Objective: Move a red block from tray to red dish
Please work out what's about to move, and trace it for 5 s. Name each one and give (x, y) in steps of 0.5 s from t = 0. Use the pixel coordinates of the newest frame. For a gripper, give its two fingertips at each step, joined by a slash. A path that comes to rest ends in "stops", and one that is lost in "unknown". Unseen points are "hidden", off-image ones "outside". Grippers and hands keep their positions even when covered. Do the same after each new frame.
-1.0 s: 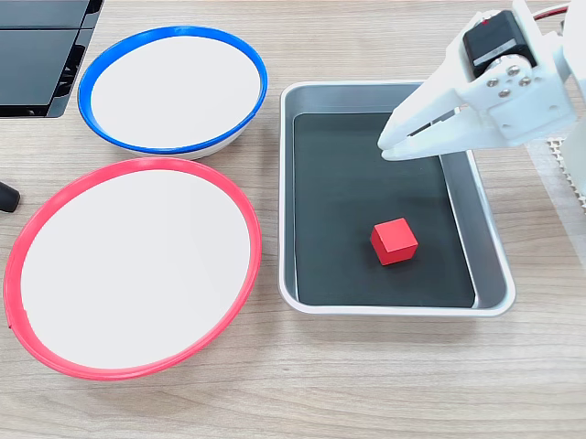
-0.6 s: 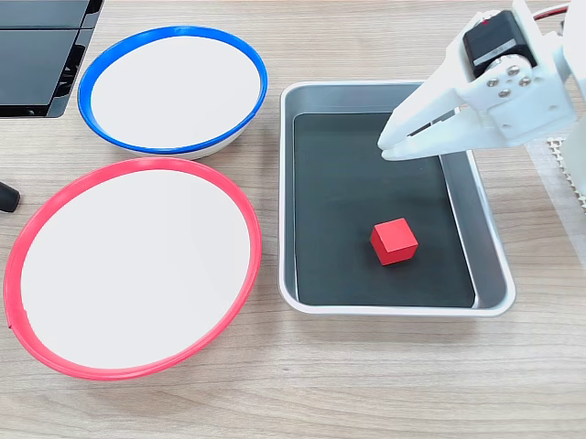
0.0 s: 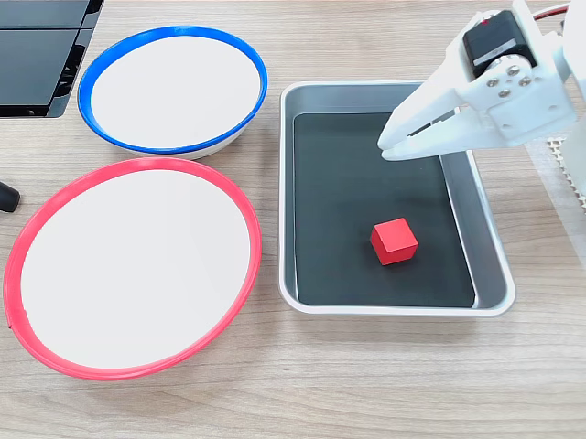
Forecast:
red block: (394, 241) (394, 241) (394, 241) (394, 241) (394, 241) (387, 232) (376, 218) (256, 173) (164, 174) (140, 221) (116, 268)
gripper: (393, 125)/(393, 125) (393, 108)/(393, 108) (400, 92)/(400, 92) (403, 194)/(419, 229) (378, 220)/(398, 256) (390, 222)/(400, 240) (380, 224)/(387, 237) (341, 152)/(342, 167) (158, 224)/(150, 237) (93, 211)/(44, 255) outside

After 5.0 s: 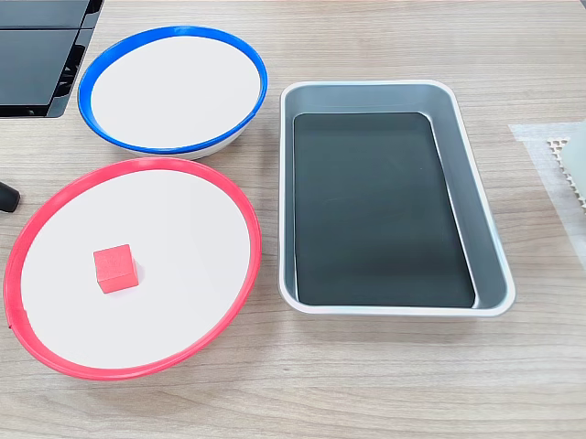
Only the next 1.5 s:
gripper: outside (353, 95)/(353, 95) (393, 130)/(393, 130) (394, 130)/(394, 130)

